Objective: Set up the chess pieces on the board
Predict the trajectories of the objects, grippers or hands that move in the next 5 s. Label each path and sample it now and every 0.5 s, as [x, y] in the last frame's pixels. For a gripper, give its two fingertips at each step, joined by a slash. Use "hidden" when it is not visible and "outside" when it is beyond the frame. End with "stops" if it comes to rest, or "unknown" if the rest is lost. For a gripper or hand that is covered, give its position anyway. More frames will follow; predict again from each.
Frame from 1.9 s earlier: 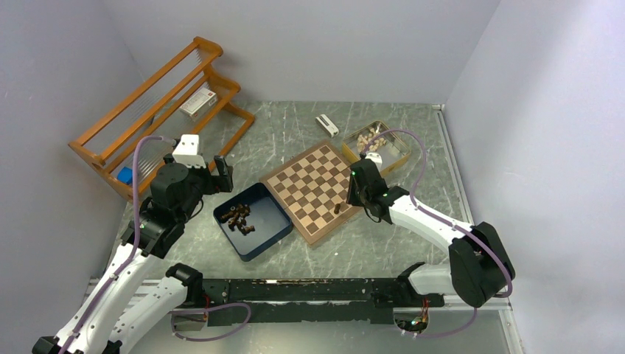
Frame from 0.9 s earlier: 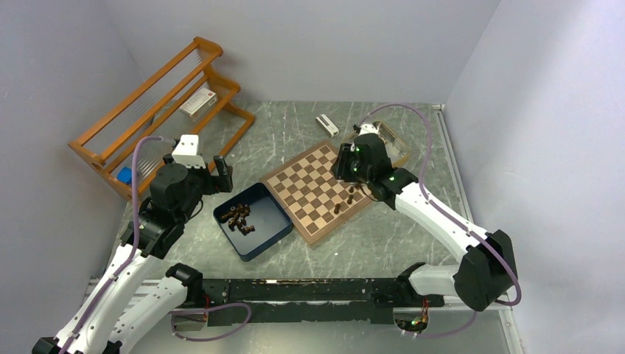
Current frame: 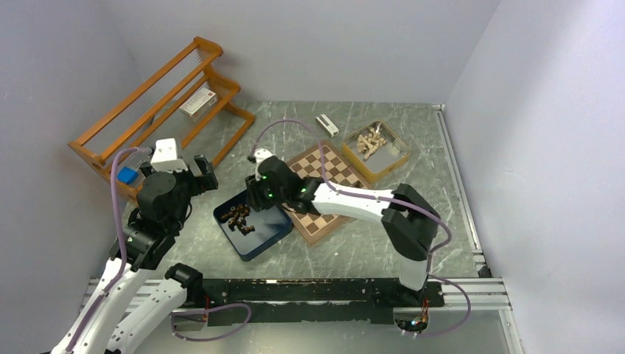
robot's left gripper: [177, 166]/[211, 162] [168, 168]/[202, 162] [168, 169]/[202, 162] [168, 168]/[202, 162] [170, 168]/[204, 162] [189, 166]/[222, 165] [200, 166]/[232, 168] stops
robot's right gripper: [247, 203]/[255, 199] [232, 220]/[239, 215] [233, 222]/[239, 218] [236, 220]/[237, 219] [242, 213]/[244, 212] [265, 191]/[267, 190] [330, 166]/[332, 166] [360, 177]/[362, 177] [364, 187]/[366, 187] stops

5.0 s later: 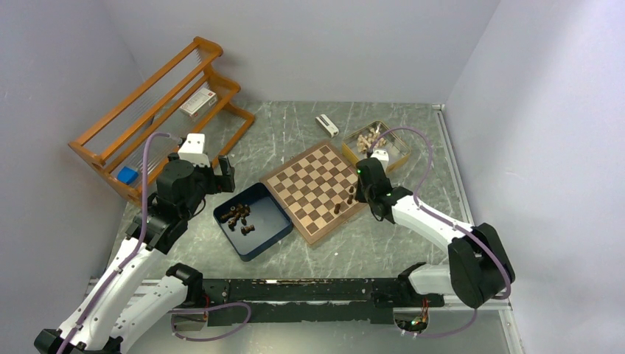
robot's left gripper: [202, 166]/[233, 168] [202, 166]/[233, 168] [202, 166]/[233, 168] [202, 166]/[233, 168] [202, 166]/[233, 168] [201, 165]/[233, 168] [190, 165]/[223, 165] [172, 167]/[206, 161] stops
robot's right gripper: [360, 190]/[362, 190] [360, 190]/[361, 190] [360, 189]/[361, 189] [359, 189]/[361, 189] [358, 188]/[363, 189] [347, 173]/[354, 174] [289, 183]/[296, 181] [244, 215]/[250, 212] [236, 225]/[241, 222] stops

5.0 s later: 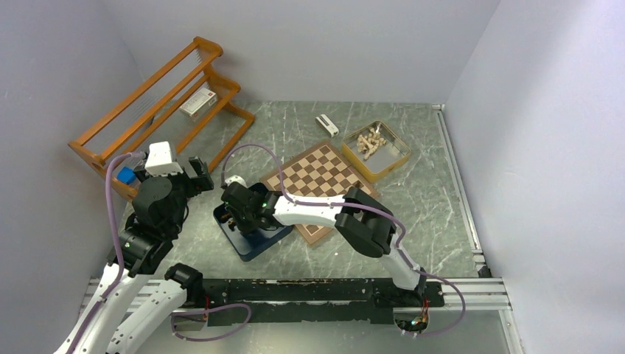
robot's right gripper: [239, 228]/[243, 225] [243, 223]/[245, 222] [257, 202]/[260, 201] [312, 181]/[314, 180] [335, 176]/[337, 175] [342, 179]/[345, 179] [343, 182]/[346, 182] [343, 185]/[345, 185] stops

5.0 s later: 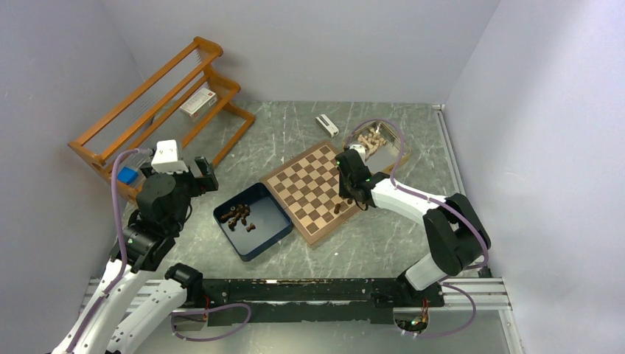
robot's right gripper: [343, 189]/[346, 189] [342, 188]/[347, 188] [339, 181]/[344, 181] [321, 177]/[326, 176] [269, 192]/[274, 190] [241, 214]/[246, 212] [238, 217]/[243, 215] [239, 218]/[243, 215] [240, 218]/[244, 217] [245, 216]/[247, 215] [264, 197]/[266, 196]

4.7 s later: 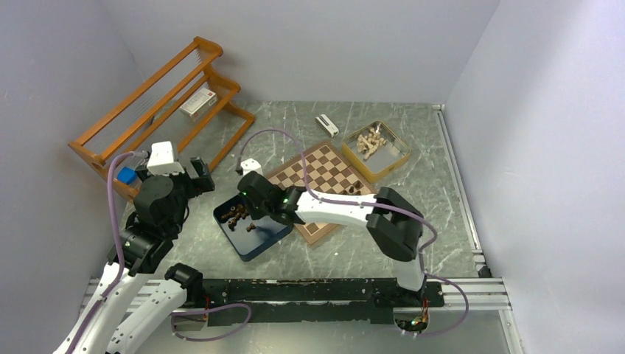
robot's left gripper: [173, 168]/[207, 163] [183, 166]/[216, 164] stops
robot's right gripper: [249, 208]/[251, 206] [290, 188]/[293, 187] [326, 179]/[328, 179] [333, 186]/[335, 186] [335, 194]/[338, 193] stops

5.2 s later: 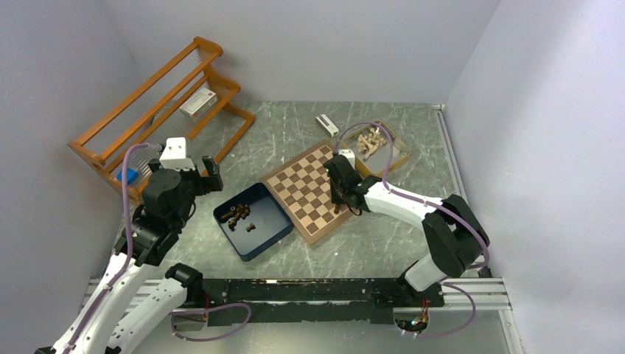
robot's right gripper: [335, 196]/[338, 195] [335, 196]/[339, 195] [331, 190]/[337, 189] [315, 177]/[321, 176] [254, 196]/[260, 194] [237, 205]/[242, 203] [237, 206]/[242, 203] [240, 205]/[241, 204] [244, 204]/[245, 203] [263, 194]/[264, 194] [302, 201]/[303, 200]

